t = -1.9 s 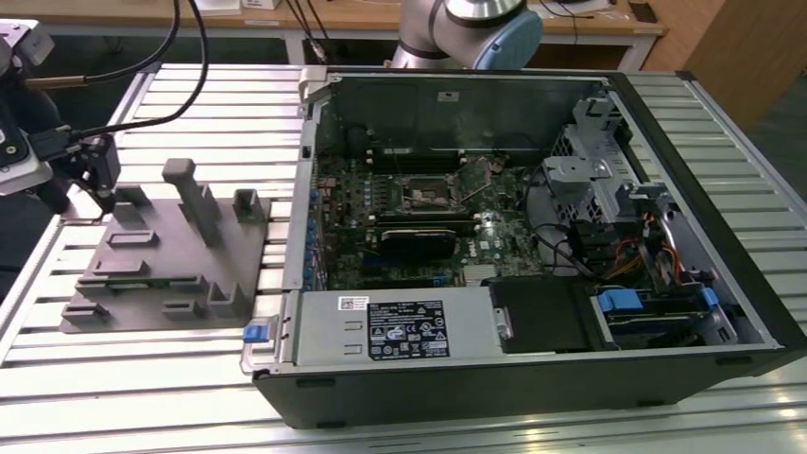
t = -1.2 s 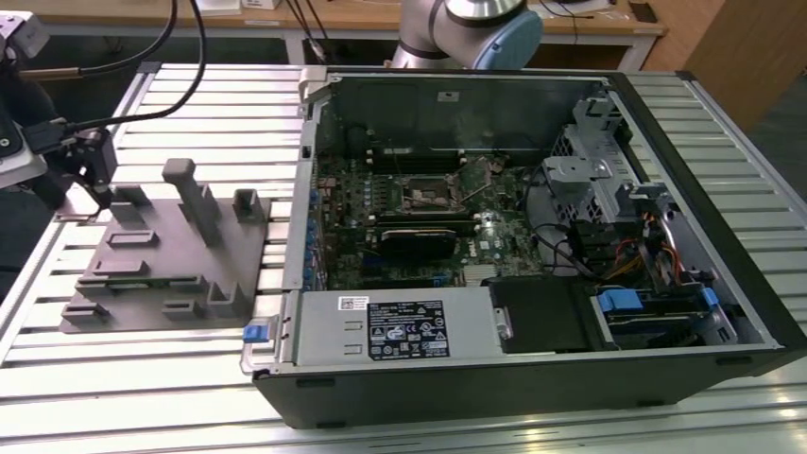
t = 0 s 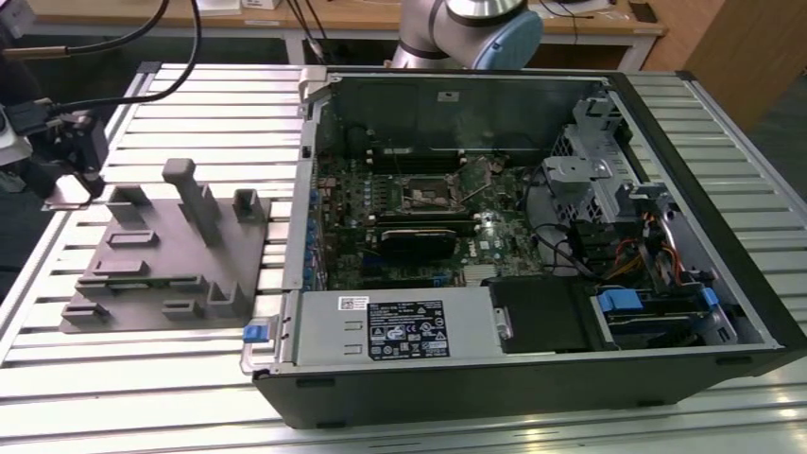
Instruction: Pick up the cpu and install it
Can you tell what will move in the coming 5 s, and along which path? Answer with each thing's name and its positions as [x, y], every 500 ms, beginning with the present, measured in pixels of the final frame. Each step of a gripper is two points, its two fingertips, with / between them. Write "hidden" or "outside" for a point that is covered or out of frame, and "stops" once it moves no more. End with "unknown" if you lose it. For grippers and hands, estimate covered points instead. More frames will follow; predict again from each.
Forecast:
silver square CPU: [68, 192] [64, 187] [59, 183] [54, 178] [52, 174] [49, 171] [46, 168] [42, 163] [35, 157] [27, 146] [20, 136]
gripper: [103, 198]/[61, 199] [100, 193]/[57, 194] [96, 188]/[53, 189] [93, 184]/[49, 185] [90, 181]/[46, 181] [88, 178]/[43, 178] [86, 175]/[41, 175] [82, 170]/[37, 171] [77, 163]/[31, 163] [70, 154]/[23, 154] [64, 144]/[15, 144]

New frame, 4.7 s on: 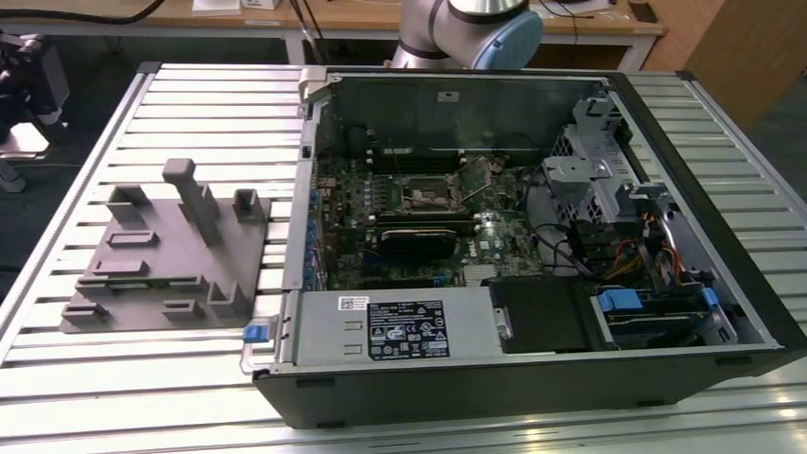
silver square CPU: [24, 141] [17, 132] [10, 122] [4, 113] [8, 113] [13, 112] [20, 112] [26, 112] [32, 112] [37, 112] [41, 112]
gripper: [68, 150]/[20, 150] [61, 140]/[12, 140] [54, 130]/[4, 130] [49, 123]/outside [54, 122]/[3, 122] [60, 122]/[9, 122] [66, 122]/[15, 122] [71, 122]/[21, 122] [77, 122]/[27, 122] [83, 122]/[33, 122] [88, 122]/[38, 122]

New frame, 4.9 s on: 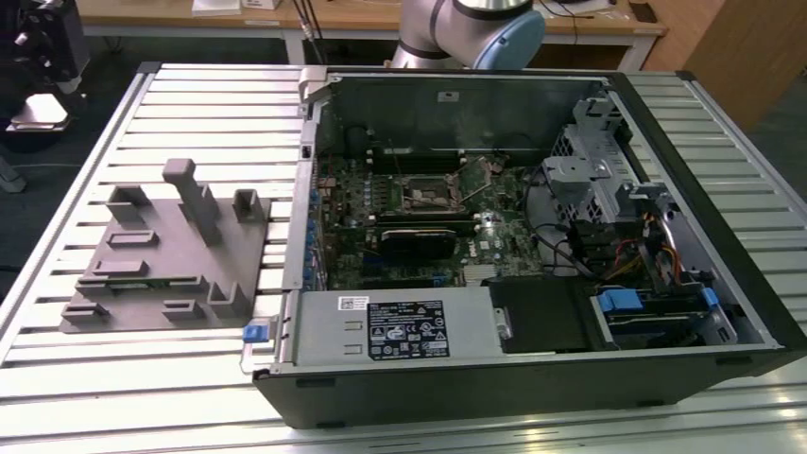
silver square CPU: [40, 112] [46, 112] [52, 112] [59, 112] [67, 112] [75, 112] [83, 112] [90, 112] [97, 112] [104, 112] [111, 112]
gripper: [87, 122]/[37, 122] [92, 122]/[42, 122] [97, 122]/[48, 122] [105, 122]/[56, 122] [112, 122]/[62, 122] [119, 122]/[69, 122] [125, 122]/[76, 122] [132, 122]/[82, 122] [139, 122]/[90, 122] [145, 122]/[97, 122] [152, 122]/[103, 122]

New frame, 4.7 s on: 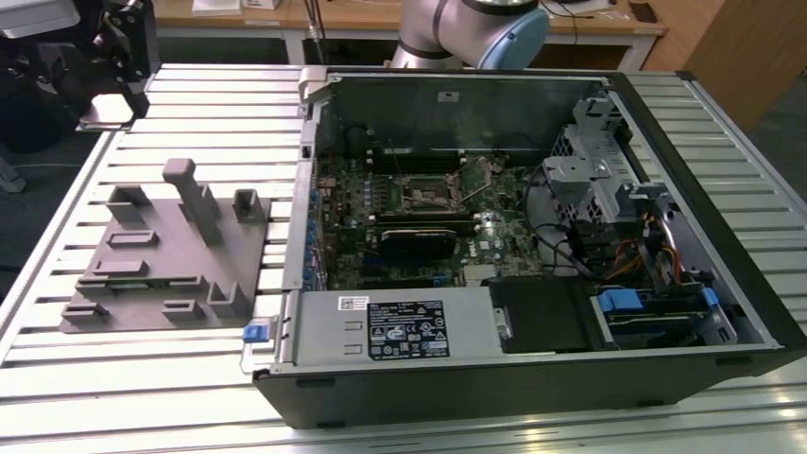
silver square CPU: [107, 112] [114, 112] [121, 112] [128, 112] [136, 112] [143, 111] [150, 111] [160, 111] [170, 111] [180, 111] [191, 111]
gripper: [148, 122]/[99, 122] [154, 122]/[106, 122] [161, 122]/[112, 122] [167, 122]/[118, 121] [173, 122]/[125, 122] [180, 122]/[132, 121] [187, 121]/[139, 121] [194, 121]/[146, 121] [203, 121]/[155, 121] [214, 121]/[166, 121] [227, 120]/[180, 120]

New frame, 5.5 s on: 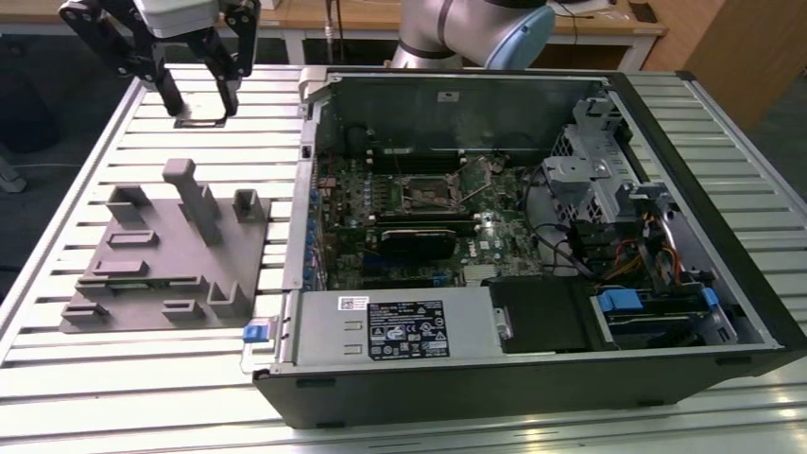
silver square CPU: [202, 110] [208, 110] [217, 110] [224, 110] [234, 109] [245, 108] [258, 108] [271, 108] [284, 108] [298, 107] [311, 106]
gripper: [237, 119]/[190, 119] [243, 119]/[196, 119] [250, 119]/[204, 119] [258, 118]/[212, 119] [268, 118]/[221, 118] [278, 118]/[232, 118] [289, 118]/[243, 118] [301, 117]/[255, 118] [313, 117]/[268, 117] [328, 116]/[283, 117] [340, 115]/[295, 116]

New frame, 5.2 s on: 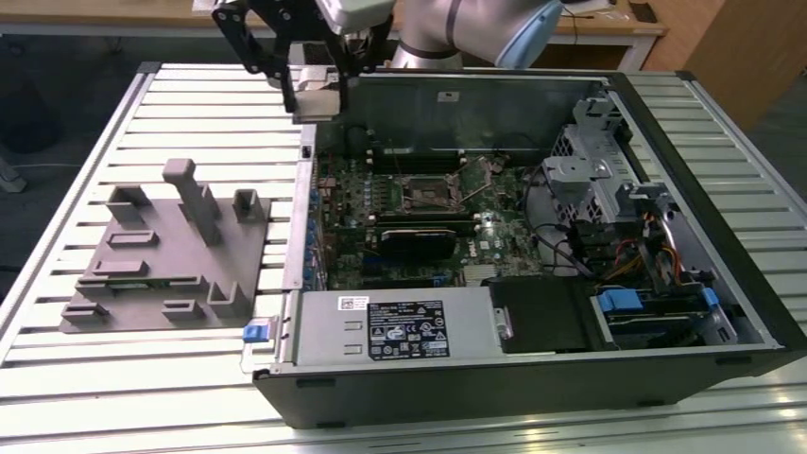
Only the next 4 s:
silver square CPU: [317, 106] [326, 103] [335, 100] [345, 96] [361, 95] [378, 95] [393, 94] [407, 93] [427, 90]
gripper: [344, 115]/[300, 115] [354, 113]/[310, 114] [360, 108]/[317, 108] [369, 105]/[326, 106] [387, 105]/[345, 106] [402, 105]/[360, 106] [415, 105]/[374, 105] [428, 104]/[387, 104] [452, 98]/[412, 99]

